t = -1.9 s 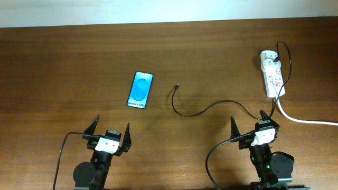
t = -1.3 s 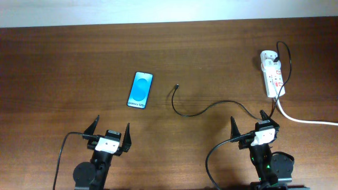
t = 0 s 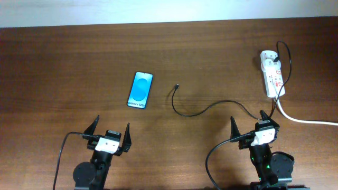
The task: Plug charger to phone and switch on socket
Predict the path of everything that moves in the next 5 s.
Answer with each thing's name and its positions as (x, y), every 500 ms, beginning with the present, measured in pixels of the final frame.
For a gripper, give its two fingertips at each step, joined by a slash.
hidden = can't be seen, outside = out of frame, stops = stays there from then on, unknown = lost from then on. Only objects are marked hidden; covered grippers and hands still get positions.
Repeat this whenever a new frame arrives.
robot's left gripper: (99, 117)/(128, 124) (99, 117)/(128, 124) (101, 111)/(130, 120) (117, 70)/(141, 81) (112, 60)/(137, 66) (111, 62)/(135, 64) (126, 85)/(148, 85) (129, 85)/(152, 86) (129, 85)/(151, 86) (130, 90)/(150, 92) (132, 91)/(149, 93)
robot's right gripper: (233, 117)/(260, 111) (235, 116)/(263, 111) (236, 116)/(264, 111) (232, 117)/(260, 111) (234, 103)/(263, 96) (232, 73)/(260, 66) (221, 78)/(245, 77) stops

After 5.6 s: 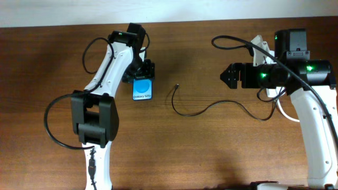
blue-screen Galaxy phone: (143, 83) (151, 80) (163, 78) (156, 73) (148, 78) (150, 80) (151, 83) (162, 75) (173, 66) (176, 57) (176, 47)
robot's left gripper: (135, 82)/(152, 80) (142, 81)/(158, 70) (159, 87)/(169, 69) (151, 82)/(159, 63) (146, 86)/(153, 68) (147, 87)/(154, 69) (153, 78)/(153, 78) (157, 68)/(160, 66) (163, 62)/(169, 57) (165, 56)/(170, 51) (165, 48)/(170, 42)
robot's right gripper: (222, 77)/(245, 77) (210, 73)/(232, 78) (210, 69)/(232, 75) (202, 66)/(224, 70) (157, 71)/(171, 73) (152, 77)/(160, 78) (156, 80)/(157, 80) (215, 59)/(216, 59) (208, 57)/(208, 57) (182, 60)/(182, 60) (180, 49)/(180, 49)

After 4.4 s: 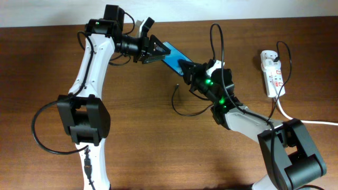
blue-screen Galaxy phone: (176, 59) (176, 49) (176, 42) (177, 38) (176, 38) (175, 38) (173, 38) (151, 46) (150, 49) stops
robot's left gripper: (165, 56)/(170, 51) (163, 50)/(169, 44) (168, 38)/(171, 34) (171, 30)/(172, 29) (171, 32)/(172, 29) (170, 32)/(172, 28) (169, 29)/(169, 29) (146, 37)/(146, 37) (147, 41)/(147, 41) stops
robot's right gripper: (180, 61)/(180, 62) (185, 47)/(185, 47) (181, 46)/(181, 46) (181, 43)/(181, 43) (179, 43)/(179, 43) (178, 44)/(178, 44) (173, 44)/(173, 49) (198, 66)/(201, 70) (180, 88)/(184, 90) (175, 90)/(179, 92) (172, 89)/(176, 91)

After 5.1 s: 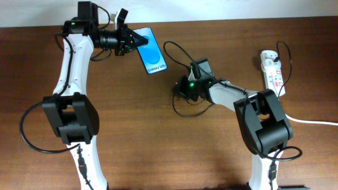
blue-screen Galaxy phone: (150, 50) (152, 47) (165, 48) stops
black charger cable plug: (176, 85) (200, 67) (171, 84) (168, 81) (173, 78) stops
robot's left gripper: (147, 42)/(147, 41) (149, 38)/(149, 38) (164, 38)/(164, 38) stops
robot's right gripper: (173, 90)/(175, 91) (199, 76)/(199, 76) (171, 92)/(171, 92) (168, 88)/(168, 88) (172, 85)/(172, 85) stops

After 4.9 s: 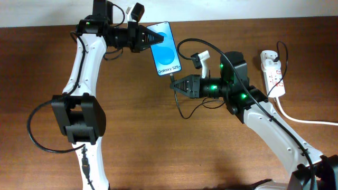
blue-screen Galaxy phone: (164, 49) (166, 49) (167, 49) (173, 53) (168, 73) (167, 82) stops
black charger cable plug: (172, 77) (173, 77) (174, 77) (179, 82) (169, 98) (167, 105) stops
robot's left gripper: (163, 38)/(163, 38) (166, 40)/(166, 39) (167, 39)/(167, 39) (174, 43)/(174, 43) (169, 65)/(170, 64) (168, 75)/(169, 75) (159, 78)/(168, 77) (132, 56)/(150, 56) (117, 30)/(144, 32) stops
robot's right gripper: (172, 85)/(172, 85) (173, 85)/(173, 85) (174, 82)/(174, 82) (190, 74)/(193, 75) (212, 84)/(221, 89) (213, 86)/(224, 91) (213, 86)/(225, 91) (219, 90)/(232, 94) (325, 70)/outside (311, 63)/(327, 77) (284, 70)/(299, 82)

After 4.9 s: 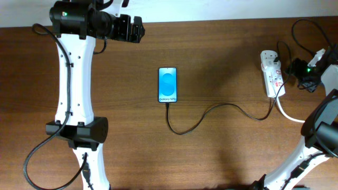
robot's left gripper: (117, 30)/(144, 32) (117, 30)/(144, 32) (117, 30)/(144, 32) (117, 30)/(144, 32) (117, 30)/(144, 32) (117, 30)/(143, 32) (117, 30)/(143, 32) (117, 30)/(143, 32) (117, 30)/(143, 32) (116, 36)/(143, 38) (118, 56)/(144, 61)
robot's right gripper: (285, 70)/(300, 82) (279, 71)/(293, 84) (278, 72)/(292, 85) (278, 75)/(293, 88) (321, 52)/outside (262, 92)/(293, 98) (259, 89)/(291, 90) (244, 109)/(273, 108) (238, 114)/(264, 113) stops

